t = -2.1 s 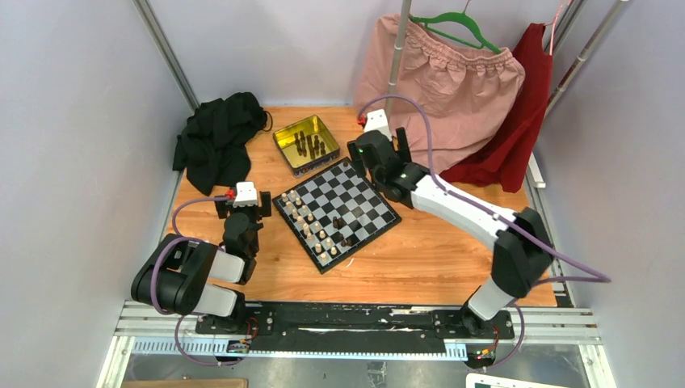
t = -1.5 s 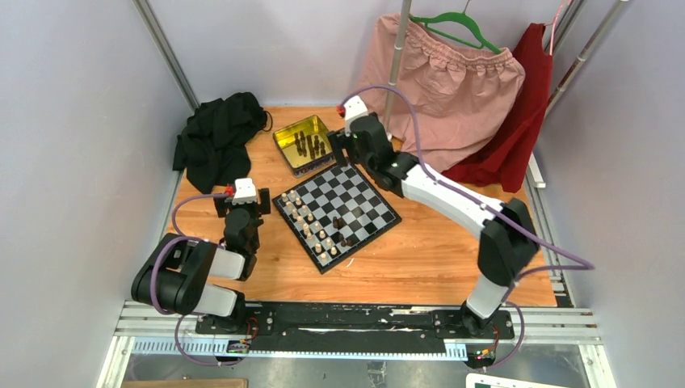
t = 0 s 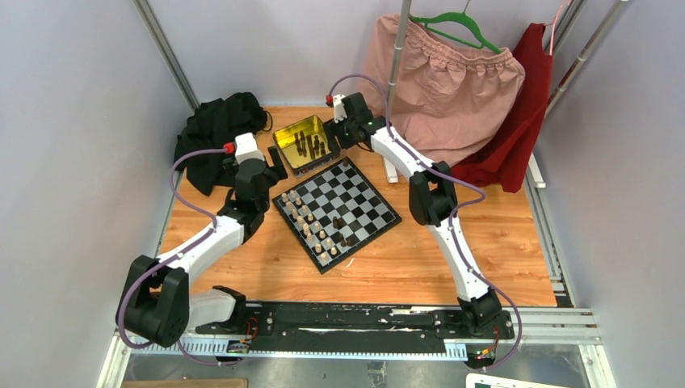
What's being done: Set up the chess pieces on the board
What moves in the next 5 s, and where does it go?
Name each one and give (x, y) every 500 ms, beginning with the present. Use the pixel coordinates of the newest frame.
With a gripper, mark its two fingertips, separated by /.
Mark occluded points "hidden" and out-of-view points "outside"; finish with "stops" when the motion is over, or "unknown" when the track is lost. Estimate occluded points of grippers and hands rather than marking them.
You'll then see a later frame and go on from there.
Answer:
gold tin of dark chess pieces: (306, 145) (309, 146) (307, 140) (335, 155) (364, 171) (425, 194) (434, 206) (436, 210) (440, 208) stops
robot's left gripper: (247, 165)/(276, 157) (251, 168)/(278, 159) (248, 171)/(275, 161) (239, 177)/(266, 166) (246, 191)/(268, 180) (250, 198)/(271, 185) (253, 195)/(271, 182) (255, 196)/(273, 182) (255, 199)/(273, 184) (254, 207)/(270, 192) (254, 211)/(269, 196)
robot's right gripper: (330, 149)/(344, 142) (338, 143)/(338, 143) (338, 140)/(338, 140) (342, 128)/(342, 128) (403, 175)/(403, 175) (465, 210)/(465, 210) (467, 224)/(467, 224) (470, 227)/(470, 227) (467, 221)/(487, 222) (432, 186)/(451, 183) (383, 198)/(397, 190)

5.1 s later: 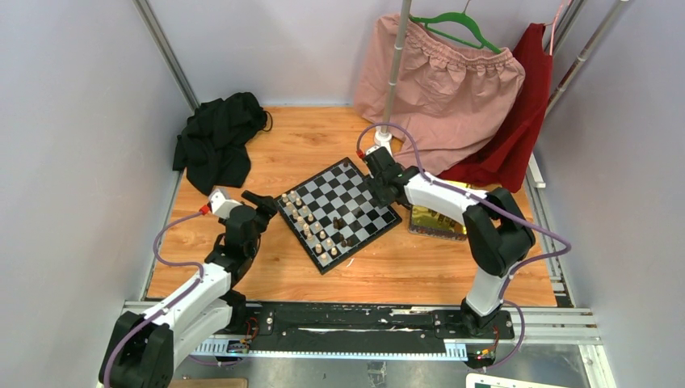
robot's left gripper: (255, 211)/(270, 196) (259, 215)/(270, 202) (271, 214)/(273, 211) (278, 212)/(278, 211) (281, 205)/(282, 204) (280, 200)/(281, 200) (281, 194)/(281, 194) (268, 195)/(268, 194) (251, 203)/(259, 193) (245, 213)/(263, 193) (244, 215)/(262, 195)
robot's right gripper: (382, 200)/(396, 191) (385, 196)/(397, 189) (390, 195)/(398, 191) (390, 198)/(396, 195) (389, 199)/(394, 197) (387, 201)/(392, 198) (382, 203)/(388, 200) (384, 202)/(394, 197) (368, 204)/(383, 193) (347, 221)/(358, 209) (339, 226)/(346, 217)

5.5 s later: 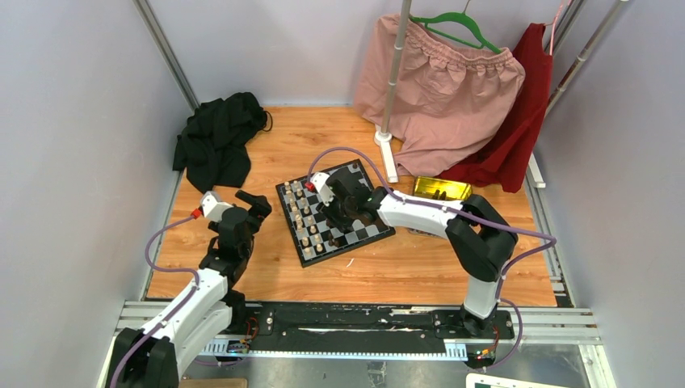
robot's right gripper: (332, 225)/(338, 216) (330, 226)/(334, 220) (332, 224)/(333, 222) (333, 220)/(334, 218) (343, 191)/(344, 189) (340, 174)/(342, 172) (343, 169)/(344, 168) (345, 169)/(347, 168) (342, 170)/(347, 166) (344, 176)/(351, 170) (329, 203)/(337, 195)

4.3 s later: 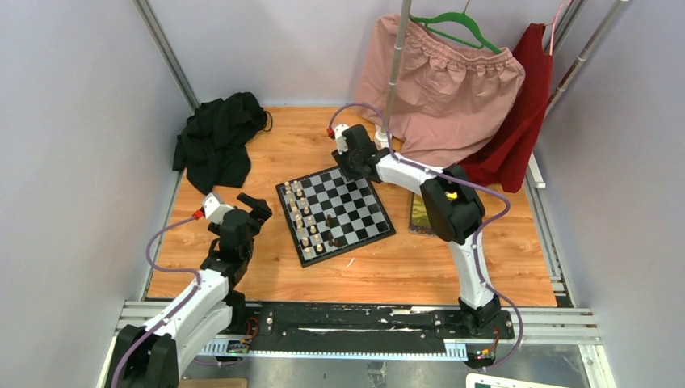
robot's right gripper: (344, 173)/(350, 169) (338, 185)/(346, 178) (325, 215)/(333, 206) (323, 220)/(331, 212) (324, 223)/(331, 216) (326, 226)/(331, 221) (324, 226)/(329, 222) (325, 224)/(326, 222) (321, 222)/(323, 220) (334, 198)/(336, 197) (348, 180)/(351, 179)

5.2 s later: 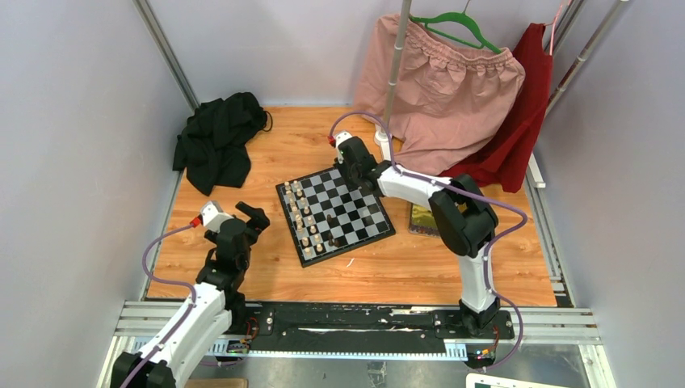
robot's right gripper: (347, 179)/(349, 178) (348, 175)/(350, 174) (347, 176)/(349, 175) (348, 177)/(350, 175) (348, 180)/(353, 177) (348, 181)/(355, 177) (327, 218)/(336, 208) (325, 222)/(334, 213) (327, 220)/(332, 214) (329, 218)/(330, 217) (334, 204)/(335, 203)

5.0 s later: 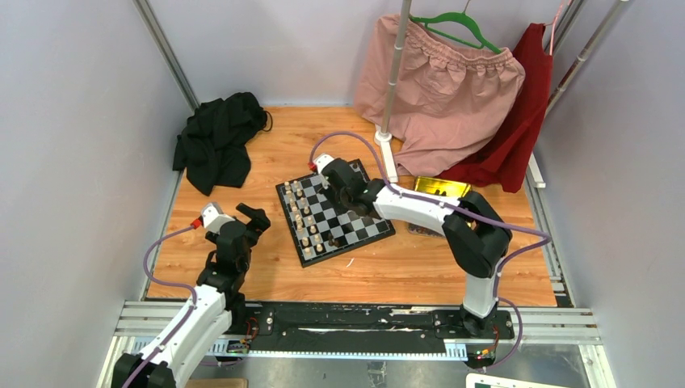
robot's right gripper: (335, 203)/(336, 201) (351, 184)/(353, 183) (352, 187)/(354, 186) (350, 188)/(356, 184) (349, 189)/(357, 183) (332, 229)/(338, 222) (331, 237)/(337, 230) (326, 236)/(332, 229) (326, 237)/(331, 232) (326, 234)/(327, 233) (333, 214)/(333, 214)

